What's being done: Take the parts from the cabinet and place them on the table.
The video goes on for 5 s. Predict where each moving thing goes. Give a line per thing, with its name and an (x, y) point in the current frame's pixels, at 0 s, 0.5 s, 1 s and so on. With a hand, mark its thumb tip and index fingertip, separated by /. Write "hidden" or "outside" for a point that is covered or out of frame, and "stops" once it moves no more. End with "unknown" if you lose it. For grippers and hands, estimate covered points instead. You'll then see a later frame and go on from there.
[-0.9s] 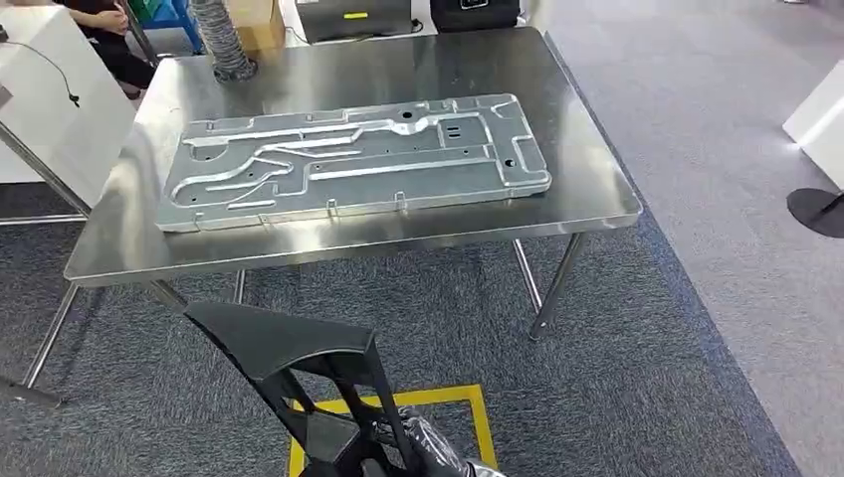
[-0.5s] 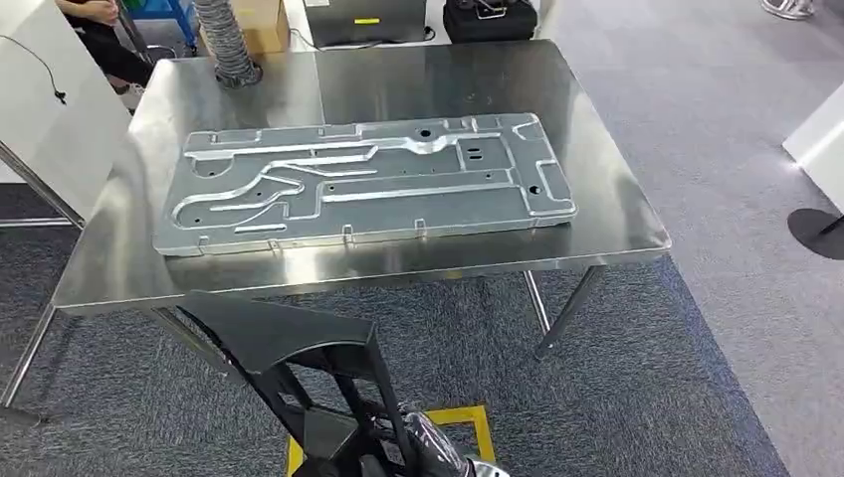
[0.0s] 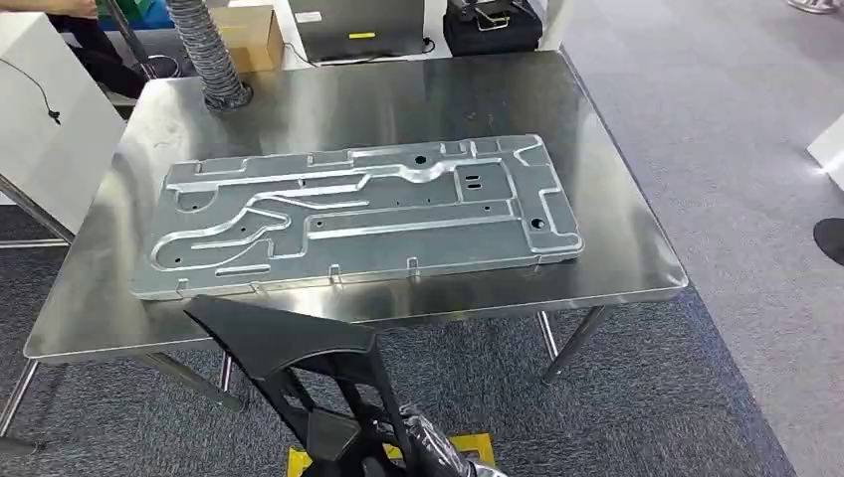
black plastic panel: (328, 412) (381, 308) (501, 140) (554, 88) (549, 200) (529, 214) (529, 209) (541, 197) (517, 166) (512, 138) (488, 105)
right robot hand: (371, 461)/(368, 405) (419, 364)/(427, 318) (530, 192)/(541, 149) (576, 119)/(561, 83) (539, 207)/(517, 179) (526, 211)/(499, 174) (620, 121)/(597, 65) outside outside outside outside

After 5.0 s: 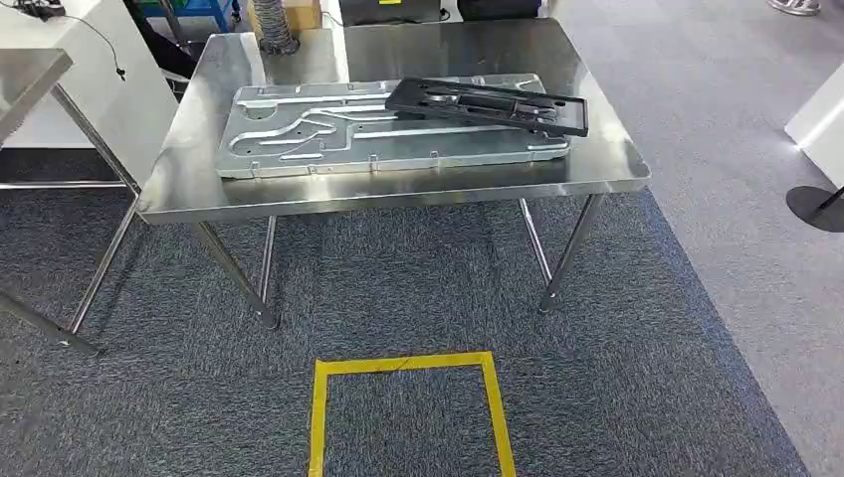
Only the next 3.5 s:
black plastic panel: (488, 105) (491, 83) (483, 54) (477, 41) (477, 37) stops

